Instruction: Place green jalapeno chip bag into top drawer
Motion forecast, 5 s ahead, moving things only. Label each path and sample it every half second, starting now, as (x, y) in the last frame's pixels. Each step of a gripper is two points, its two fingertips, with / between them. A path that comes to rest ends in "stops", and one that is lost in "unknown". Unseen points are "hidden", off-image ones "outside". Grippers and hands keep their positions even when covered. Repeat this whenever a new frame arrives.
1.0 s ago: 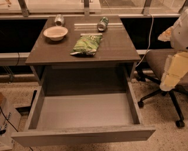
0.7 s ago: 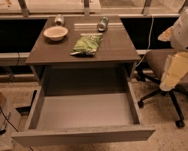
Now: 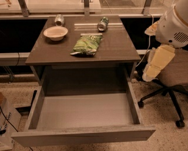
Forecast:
robot gripper with yellow fingers: (147, 78)/(146, 32) (140, 79)/(140, 34) (117, 80)/(120, 40) (99, 72)/(105, 38) (90, 58)/(97, 30) (88, 57)/(96, 29) (84, 55)/(93, 27) (84, 54)/(95, 29) (85, 55)/(96, 33) (87, 52)/(95, 37) (89, 50)/(94, 40)

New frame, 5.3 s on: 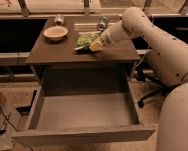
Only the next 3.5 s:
green jalapeno chip bag: (88, 41) (87, 44) (89, 54) (93, 69) (98, 83) (95, 91) (92, 95) (90, 98)
robot gripper with yellow fingers: (91, 49)/(93, 43) (91, 48)/(93, 42) (94, 56)/(97, 50) (100, 70)/(101, 64) (105, 83)/(106, 78) (101, 90)/(103, 86) (99, 95)/(100, 91) (98, 98)/(99, 93)

